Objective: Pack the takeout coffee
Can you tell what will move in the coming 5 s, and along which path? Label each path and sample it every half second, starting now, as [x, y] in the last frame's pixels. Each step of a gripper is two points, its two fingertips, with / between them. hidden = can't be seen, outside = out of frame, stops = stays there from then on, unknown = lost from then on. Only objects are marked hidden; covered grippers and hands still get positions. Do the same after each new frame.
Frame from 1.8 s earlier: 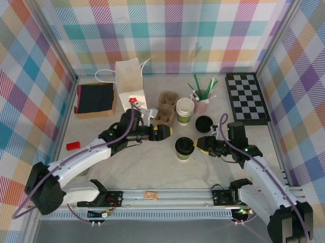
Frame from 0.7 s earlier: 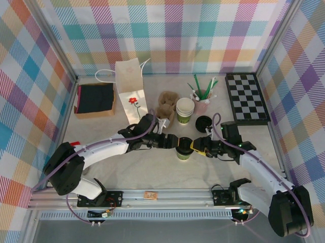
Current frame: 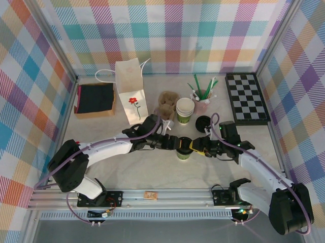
green coffee cup with black lid: [184, 148] [185, 148] [185, 148] [186, 147] [187, 146] [188, 144] [189, 144] [190, 145] [190, 144] [193, 143] [195, 142]
robot's left gripper: [173, 144]/[180, 145] [175, 144]/[180, 145] [177, 143]/[181, 144] [178, 144]/[182, 145] [178, 144]/[182, 144] [181, 140]/[185, 140] [179, 139]/[187, 140] [173, 142]/[185, 142] [170, 142]/[181, 142] [180, 152]/[187, 148] [187, 148]/[193, 143]
robot's right gripper: [190, 147]/[194, 150] [190, 147]/[194, 149] [190, 146]/[195, 149] [191, 146]/[195, 149] [191, 146]/[195, 149] [193, 143]/[197, 146] [194, 143]/[199, 146] [194, 143]/[203, 148] [196, 137]/[205, 141] [202, 132]/[211, 139] [203, 133]/[211, 139]

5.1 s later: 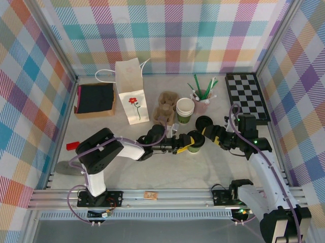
robot's left gripper: [188, 147]/[194, 142] [187, 146]/[194, 141] [151, 124]/[160, 121] [112, 117]/[119, 109] [110, 122]/[117, 115] stops
robot's right gripper: [203, 133]/[211, 139] [206, 128]/[215, 134] [187, 110]/[200, 107] [157, 117]/[164, 108] [157, 124]/[160, 118] [156, 123]/[160, 116] [157, 122]/[159, 118] [157, 123]/[159, 119] [158, 122]/[159, 120] [157, 119]/[157, 119] [153, 117]/[153, 117]

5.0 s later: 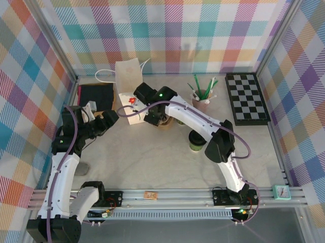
robot's left gripper: [111, 123]/[118, 115] [111, 123]/[118, 115] [111, 122]/[118, 115] [111, 122]/[118, 115] [110, 119]/[117, 112] [109, 119]/[117, 112] [109, 119]/[117, 112] [109, 119]/[117, 112] [109, 119]/[117, 112] [107, 117]/[116, 110] [100, 96]/[110, 89]
robot's right gripper: [153, 117]/[153, 117] [153, 123]/[153, 121] [153, 126]/[155, 121] [153, 122]/[156, 113] [160, 111]/[166, 101] [158, 117]/[162, 107] [158, 117]/[162, 107] [158, 117]/[162, 108] [159, 115]/[161, 110] [156, 111]/[158, 105] [166, 110]/[169, 103]

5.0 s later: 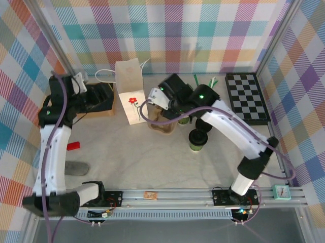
brown pulp cup carrier: [166, 110] [172, 104] [172, 104] [171, 104] [163, 101] [142, 102] [129, 109] [129, 115] [131, 118] [132, 122] [133, 123]
white paper bag with red flower: [132, 91] [132, 91] [132, 91] [129, 93] [130, 109] [129, 123] [127, 129] stops
robot's left gripper: [100, 97]/[110, 89] [107, 87]/[119, 82] [112, 90]/[119, 88] [114, 90]/[115, 90] [116, 107]/[116, 107] [111, 127]/[112, 127] [111, 131]/[111, 131] [111, 132]/[111, 132] [112, 132]/[112, 132] [113, 132]/[114, 132] [115, 133]/[116, 133]
robot's right gripper: [166, 110]/[169, 103] [171, 107]/[174, 100] [173, 106]/[176, 99] [172, 107]/[175, 99] [164, 108]/[168, 98] [138, 104]/[141, 93] [126, 114]/[129, 104] [134, 116]/[137, 108] [131, 123]/[133, 117] [133, 126]/[136, 119] [134, 124]/[137, 117]

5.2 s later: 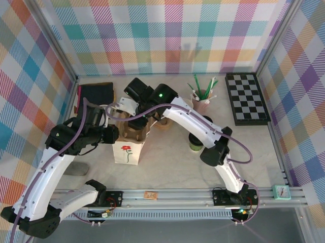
brown pulp cup carrier: [133, 123] [135, 119] [134, 119] [132, 121] [133, 124] [133, 126] [133, 127] [134, 129] [135, 131] [135, 133] [136, 134]
robot's left gripper: [114, 132]/[117, 133] [113, 132]/[117, 132] [113, 132]/[117, 132] [111, 132]/[118, 133] [104, 129]/[118, 130] [104, 127]/[116, 127] [108, 124]/[116, 125] stops
robot's right gripper: [133, 124]/[136, 117] [135, 121]/[138, 115] [136, 114]/[139, 109] [134, 117]/[137, 112] [134, 121]/[136, 115] [135, 124]/[137, 118] [135, 125]/[137, 119] [138, 127]/[139, 122] [138, 128]/[139, 121] [139, 131]/[140, 122] [137, 132]/[140, 119]

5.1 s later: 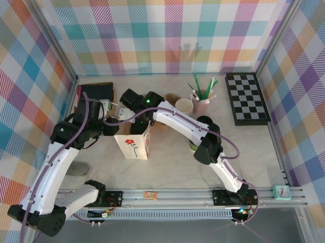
brown pulp cup carrier: [136, 134] [136, 134] [136, 134] [136, 134] [136, 134] [137, 134] [136, 129] [135, 125] [139, 132] [143, 138] [145, 140]
white paper bag with red flower: [133, 125] [132, 125] [132, 125] [132, 125] [132, 125] [134, 124] [134, 122] [134, 119] [137, 123] [140, 126] [141, 128]
robot's left gripper: [110, 124]/[116, 124] [108, 119]/[118, 119] [102, 112]/[116, 112] [100, 110]/[114, 108] [113, 116]/[120, 115] [122, 113]/[122, 113] [117, 110]/[117, 110] [119, 112]/[120, 112] [123, 109]/[123, 109] [123, 117]/[123, 117] [124, 121]/[125, 121]
robot's right gripper: [137, 132]/[139, 119] [134, 128]/[137, 112] [136, 113]/[144, 95] [147, 109]/[160, 97] [150, 116]/[162, 109] [167, 93]/[181, 89] [168, 72]/[183, 70] [171, 65]/[185, 66] [172, 77]/[185, 78] [180, 94]/[197, 93] [180, 104]/[198, 102]

